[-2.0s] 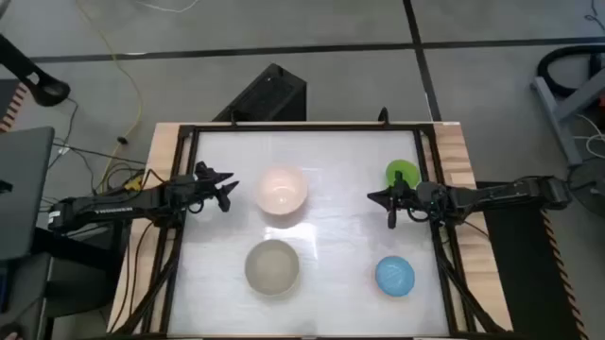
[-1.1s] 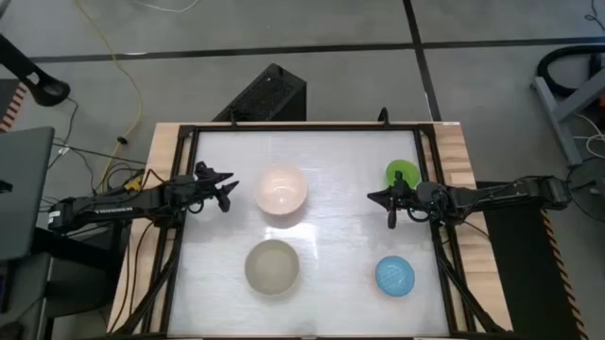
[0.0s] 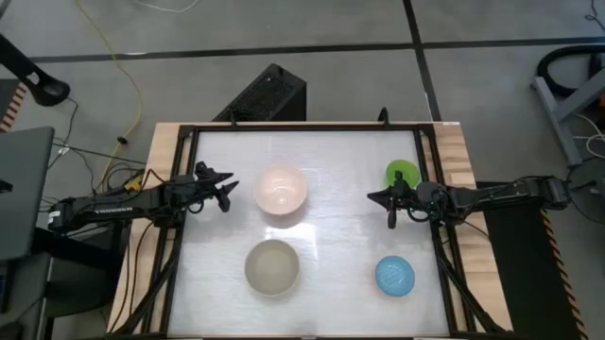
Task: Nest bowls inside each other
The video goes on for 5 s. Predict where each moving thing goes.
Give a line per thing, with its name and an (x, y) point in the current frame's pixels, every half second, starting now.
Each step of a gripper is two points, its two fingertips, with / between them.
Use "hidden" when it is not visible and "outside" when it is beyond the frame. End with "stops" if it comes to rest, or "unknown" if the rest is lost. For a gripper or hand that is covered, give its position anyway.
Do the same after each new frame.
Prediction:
grey bowl: (272, 267) (272, 267) (272, 267) (272, 267) (272, 267) (272, 267) (272, 267) (266, 261) (260, 196) (278, 189) (277, 188)
robot's right gripper: (366, 197)/(367, 195) (366, 197)/(367, 195) (367, 177)/(367, 176) (303, 208)/(304, 203) (280, 239)/(285, 225) (283, 248)/(289, 236) (283, 248)/(287, 240) (274, 234)/(274, 234) (274, 177)/(275, 177) (291, 170)/(291, 170) (292, 171)/(292, 171)

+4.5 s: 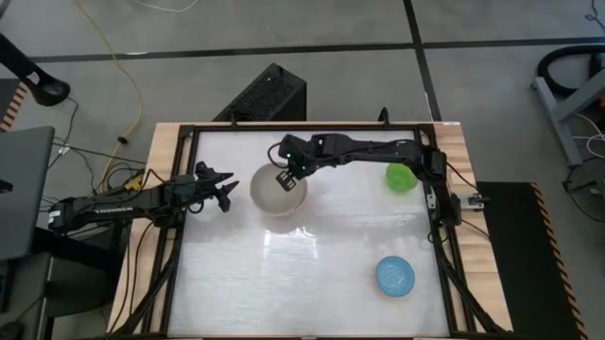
blue bowl: (395, 276) (395, 276) (395, 276) (395, 276) (395, 276) (395, 276) (395, 276) (395, 276) (395, 276) (391, 273) (367, 256)
robot's right gripper: (291, 170)/(291, 170) (292, 171)/(292, 171) (292, 172)/(293, 171) (293, 171)/(298, 167) (291, 173)/(301, 164) (322, 227)/(333, 218) (365, 274)/(379, 265) (396, 272)/(412, 268) (400, 270)/(414, 265) (400, 267)/(402, 266) (379, 252)/(380, 252)

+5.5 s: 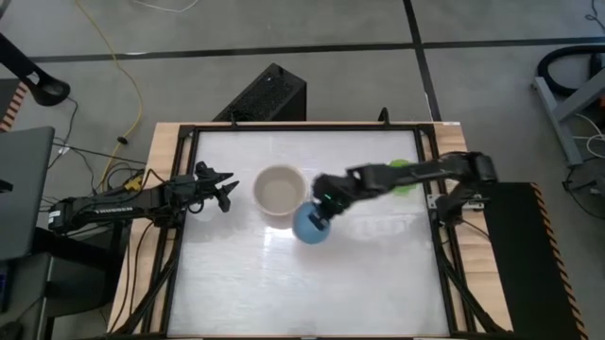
blue bowl: (311, 223) (279, 193) (276, 189) stops
robot's right gripper: (318, 213)/(318, 213) (284, 183)/(284, 183) (284, 181)/(284, 180) (287, 178)/(288, 177) (288, 181)/(289, 181) (286, 184)/(293, 179) (291, 178)/(299, 171) (319, 177)/(325, 169) (365, 172)/(374, 169) (382, 182)/(392, 180) (382, 182)/(390, 180)

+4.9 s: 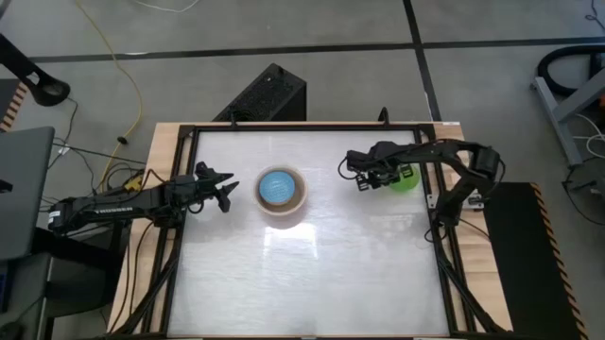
green bowl: (403, 176) (402, 176) (355, 163) (284, 170) (281, 174) (278, 178) (279, 180) (279, 181) (281, 182) (283, 185) (285, 187)
robot's right gripper: (381, 182)/(390, 179) (385, 181)/(386, 181) (333, 169)/(334, 169) (262, 191)/(262, 191) (266, 194)/(266, 194) (266, 194)/(266, 194) (274, 197)/(274, 197) (273, 199)/(275, 196) (273, 201)/(277, 193) (287, 198)/(289, 190) (317, 178)/(319, 171)

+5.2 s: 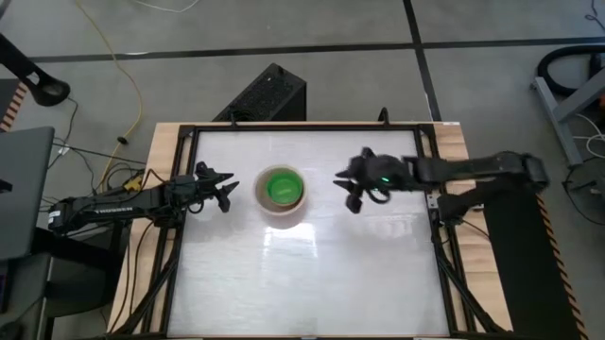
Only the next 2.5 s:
robot's right gripper: (331, 180)/(334, 173) (352, 196)/(353, 191) (362, 196)/(362, 195) (367, 192)/(367, 192) (367, 194)/(367, 192) (366, 202)/(367, 200)

